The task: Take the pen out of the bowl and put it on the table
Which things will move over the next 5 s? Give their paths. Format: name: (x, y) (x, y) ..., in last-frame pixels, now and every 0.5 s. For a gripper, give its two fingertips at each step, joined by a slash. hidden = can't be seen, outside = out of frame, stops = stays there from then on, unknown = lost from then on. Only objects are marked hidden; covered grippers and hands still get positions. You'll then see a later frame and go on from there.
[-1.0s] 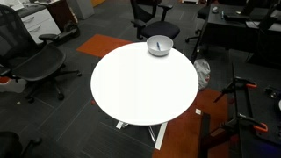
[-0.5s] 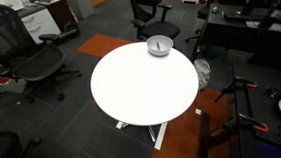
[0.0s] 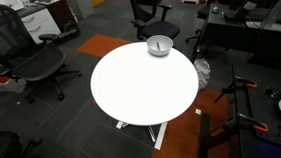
gripper: (231, 9)/(237, 17) (205, 11)/(195, 15) (188, 17)/(173, 18) (180, 28)/(165, 30) (178, 33)/(163, 35) (177, 34)/(162, 35) (175, 36)/(160, 37) (172, 38)/(158, 39) (169, 42)/(156, 43) (168, 45)/(155, 46) (164, 48)/(157, 48)

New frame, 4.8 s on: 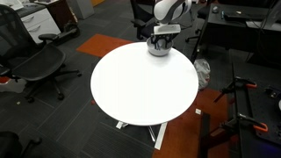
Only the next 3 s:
blue pen: (159, 47) (159, 46) (158, 43) (155, 36) (150, 52) (147, 67) (152, 80)
gripper: (166, 47)/(156, 48) (161, 48)/(158, 48) (159, 43)/(157, 43) (155, 29)/(153, 29) (144, 37)/(141, 37) (144, 64)/(142, 64) (150, 76)/(148, 77)

